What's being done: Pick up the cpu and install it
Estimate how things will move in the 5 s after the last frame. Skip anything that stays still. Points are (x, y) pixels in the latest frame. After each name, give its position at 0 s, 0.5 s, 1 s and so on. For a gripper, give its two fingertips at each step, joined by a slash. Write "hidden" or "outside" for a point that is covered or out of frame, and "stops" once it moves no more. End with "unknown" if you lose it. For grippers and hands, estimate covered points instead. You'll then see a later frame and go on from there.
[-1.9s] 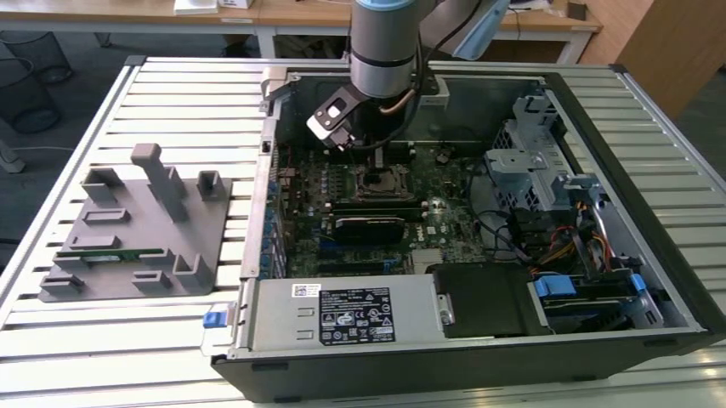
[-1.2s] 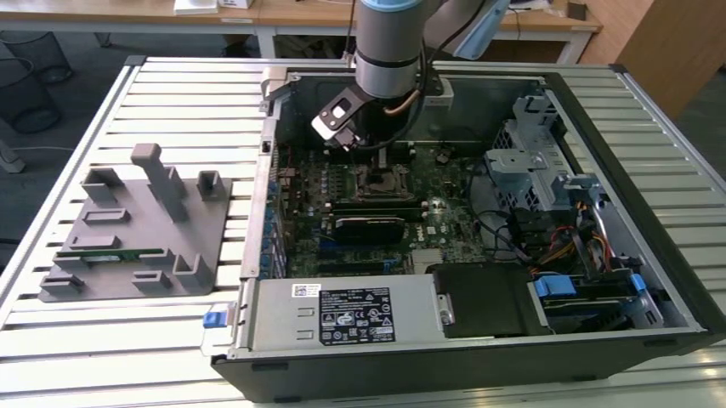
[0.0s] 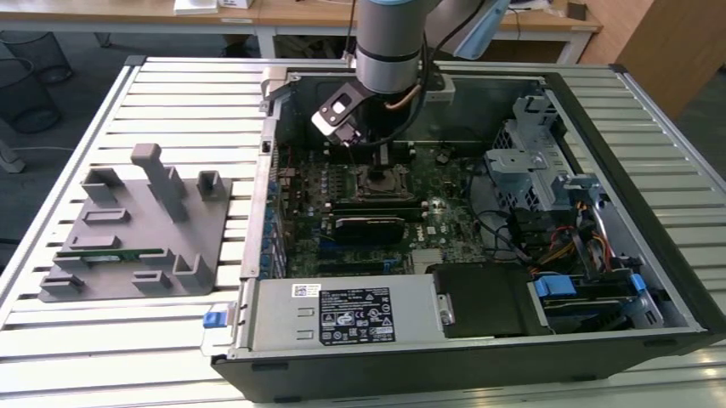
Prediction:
gripper: (375, 183)/(375, 183) (376, 179)/(376, 179) (376, 176)/(376, 176) (376, 174)/(376, 174) (376, 171)/(376, 170) (377, 168)/(377, 168) (377, 165)/(377, 165) (378, 162)/(378, 161) (378, 157)/(378, 157) (379, 150)/(379, 150) (379, 147)/(379, 146)

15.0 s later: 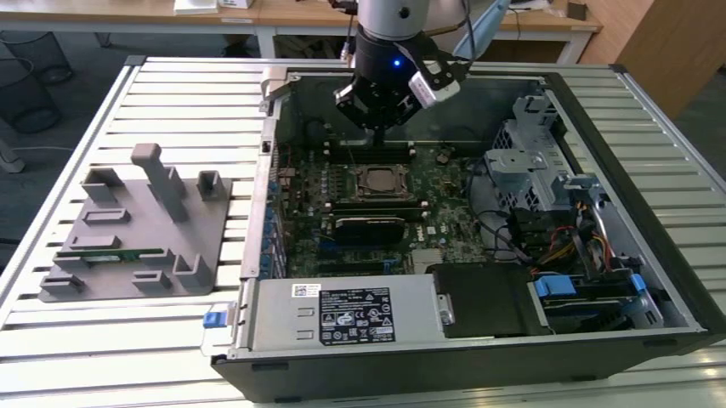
gripper: (376, 151)/(375, 151) (372, 151)/(372, 151) (363, 152)/(363, 152) (354, 153)/(354, 153) (346, 153)/(346, 153) (341, 154)/(341, 154) (336, 153)/(336, 153) (335, 150)/(334, 150) stops

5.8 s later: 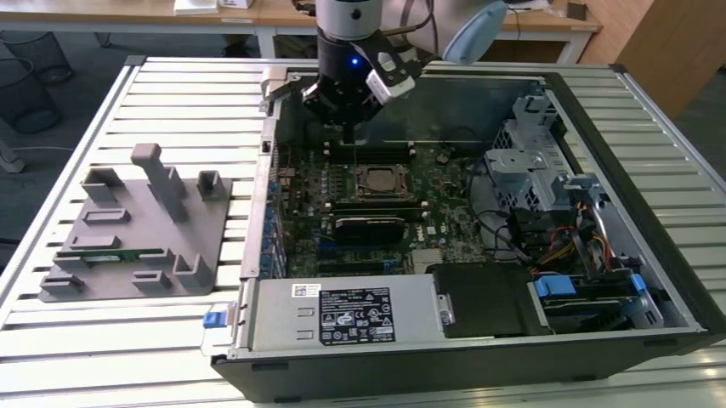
metal CPU socket lever: (355, 155) (356, 155) (362, 155) (373, 157) stops
gripper: (346, 146)/(346, 147) (349, 146)/(349, 147) (352, 146)/(351, 147) (355, 147)/(354, 147) (357, 147)/(357, 147) (359, 148)/(358, 148) (359, 150)/(359, 150) (360, 152)/(359, 152) (360, 153)/(360, 153) (366, 154)/(366, 154) (372, 155)/(371, 155)

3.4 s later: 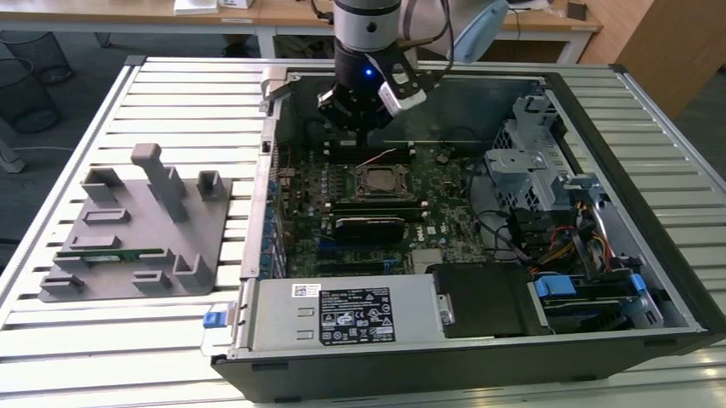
gripper: (359, 152)/(359, 152) (360, 153)/(360, 153) (364, 154)/(364, 154) (371, 155)/(371, 155) (373, 157)/(372, 157) (375, 155)/(374, 155) (377, 154)/(376, 154) (379, 154)/(379, 154) (381, 156)/(381, 156) stops

